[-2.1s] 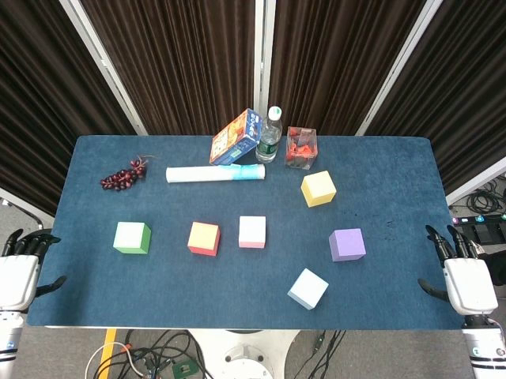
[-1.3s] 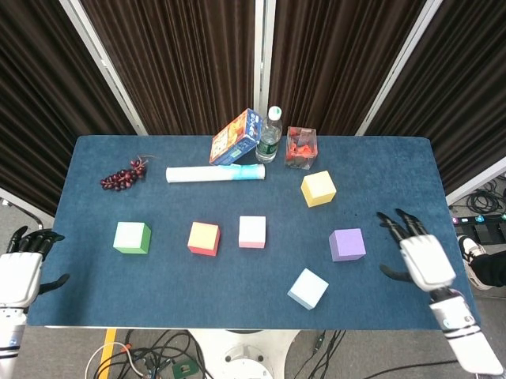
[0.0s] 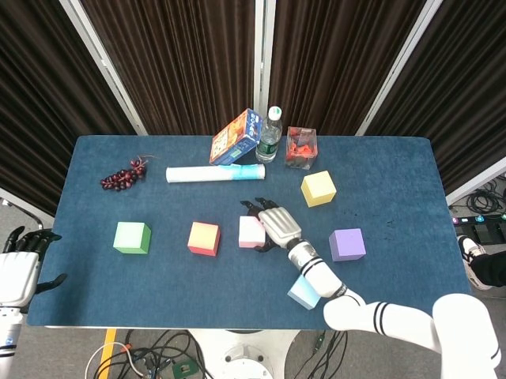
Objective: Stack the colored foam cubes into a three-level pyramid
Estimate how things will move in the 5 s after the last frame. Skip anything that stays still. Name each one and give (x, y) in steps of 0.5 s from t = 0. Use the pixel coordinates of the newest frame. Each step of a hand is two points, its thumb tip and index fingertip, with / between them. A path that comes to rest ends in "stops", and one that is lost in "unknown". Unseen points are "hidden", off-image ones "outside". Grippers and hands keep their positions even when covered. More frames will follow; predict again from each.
pink foam cube: (252, 232) (243, 231) (237, 234) (236, 235) (236, 235) (236, 235) (236, 235) (236, 235) (236, 235) stops
red foam cube: (204, 238) (204, 238) (204, 238) (204, 238) (204, 238) (204, 238) (204, 239) (205, 238) (210, 234) (214, 232) (215, 233)
left robot hand: (66, 275)/(62, 236) (66, 275)/(61, 236) (67, 273)/(63, 235) (86, 259)/(87, 222) (140, 245)/(154, 207) (176, 255)/(201, 216) (189, 256)/(212, 220) (201, 252)/(216, 220) (207, 247)/(221, 215) (211, 245)/(225, 213) (212, 245)/(226, 213)
right robot hand: (255, 248)/(240, 202) (242, 245)/(231, 204) (238, 247)/(226, 206) (257, 243)/(245, 197) (318, 224)/(310, 173) (349, 228)/(348, 175) (353, 228)/(353, 177) (356, 229)/(357, 178) (359, 229)/(361, 178) (362, 230)/(364, 178) (363, 230)/(365, 178)

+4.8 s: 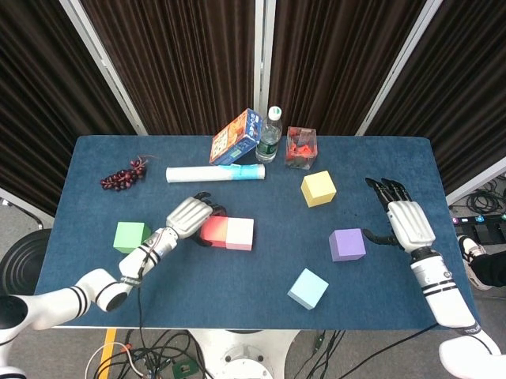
purple foam cube: (347, 245) (347, 245) (347, 245) (347, 245) (347, 245) (347, 245) (347, 245) (347, 245) (345, 241) (317, 234) (282, 232)
left robot hand: (212, 244)/(226, 212) (212, 245)/(226, 214) (212, 246)/(226, 214) (213, 247)/(227, 214) (211, 249)/(230, 214) (209, 248)/(229, 208) (162, 230)/(171, 185) (138, 234)/(142, 188) (133, 239)/(136, 193) stops
right robot hand: (363, 230)/(365, 178) (363, 230)/(365, 178) (364, 231)/(366, 180) (364, 231)/(365, 181) (364, 231)/(367, 181) (368, 232)/(370, 183) (370, 248)/(369, 198) (359, 258)/(354, 207) (348, 256)/(341, 209) (319, 248)/(312, 202) (283, 245)/(276, 200)

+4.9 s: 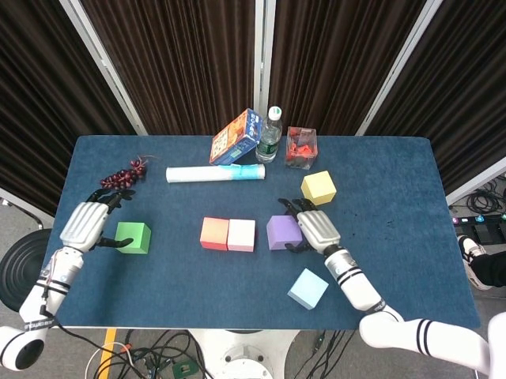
purple foam cube: (284, 232) (273, 233) (270, 235) (271, 234) (269, 234) (267, 235) stops
right robot hand: (285, 245)/(278, 200) (273, 246)/(266, 201) (270, 248)/(263, 203) (270, 247)/(264, 202) (268, 247)/(261, 203) (265, 247)/(259, 203) (264, 247)/(257, 205) (269, 245)/(262, 203) (293, 234)/(288, 187) (289, 233)/(285, 183) (280, 238)/(274, 188)

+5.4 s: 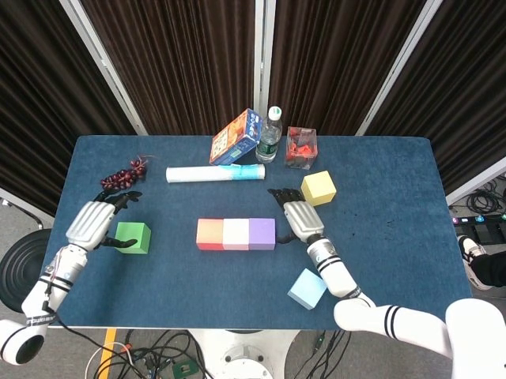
green foam cube: (132, 238) (132, 238) (132, 238) (132, 238) (143, 231) (163, 221) (202, 221) (213, 225) (217, 226) stops
left robot hand: (138, 241)/(142, 193) (135, 242)/(140, 195) (134, 250)/(143, 205) (131, 255)/(141, 214) (143, 248)/(152, 211) (165, 237)/(172, 202) (202, 236)/(213, 200) (211, 240)/(226, 201) (212, 242)/(231, 200) (211, 242)/(232, 204) (215, 241)/(232, 208)
right robot hand: (277, 240)/(267, 189) (285, 238)/(277, 188) (323, 232)/(320, 175) (342, 231)/(343, 173) (350, 230)/(354, 172) (357, 228)/(363, 170) (364, 228)/(372, 170) (365, 228)/(374, 169) (367, 226)/(378, 167) (370, 223)/(382, 164) (370, 223)/(384, 164)

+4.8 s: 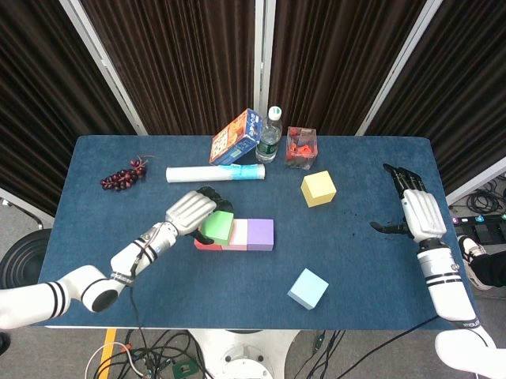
left robot hand: (213, 242)/(232, 209) (217, 239)/(232, 205) (219, 239)/(232, 205) (219, 240)/(232, 205) (219, 240)/(232, 206) (219, 241)/(233, 206) (218, 242)/(234, 205) (217, 243)/(236, 201) (176, 227)/(187, 180) (157, 223)/(164, 174) (151, 221)/(154, 170)
right robot hand: (370, 223)/(383, 164) (371, 223)/(385, 164) (372, 224)/(385, 165) (372, 224)/(385, 166) (372, 225)/(386, 166) (372, 225)/(387, 167) (373, 225)/(387, 167) (373, 227)/(385, 168) (360, 214)/(357, 163) (336, 207)/(324, 157) (324, 202)/(313, 158)

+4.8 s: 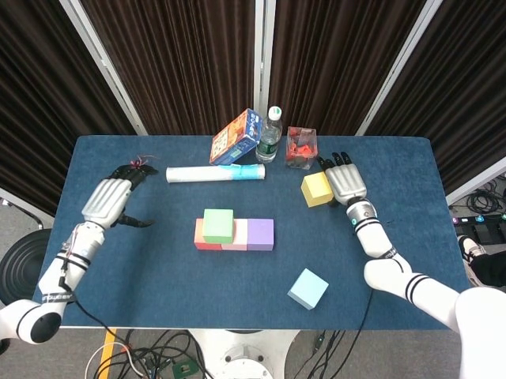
yellow foam cube: (319, 189) (317, 189) (310, 206) (287, 217) (266, 222) (256, 225) (254, 225) (254, 225) (254, 224) (257, 223) (258, 224)
left robot hand: (153, 222)/(158, 171) (146, 219)/(148, 168) (142, 222)/(143, 171) (140, 222)/(138, 171) (138, 221)/(136, 171) (136, 221)/(134, 171) (134, 221)/(132, 169) (132, 220)/(130, 168) (129, 218)/(126, 168) stops
right robot hand: (328, 204)/(318, 158) (318, 200)/(306, 158) (313, 220)/(301, 172) (291, 230)/(276, 183) (270, 235)/(250, 190) (261, 237)/(239, 193) (264, 239)/(234, 196) (265, 240)/(230, 199) (263, 237)/(233, 200) (263, 237)/(240, 198) (261, 239)/(244, 198)

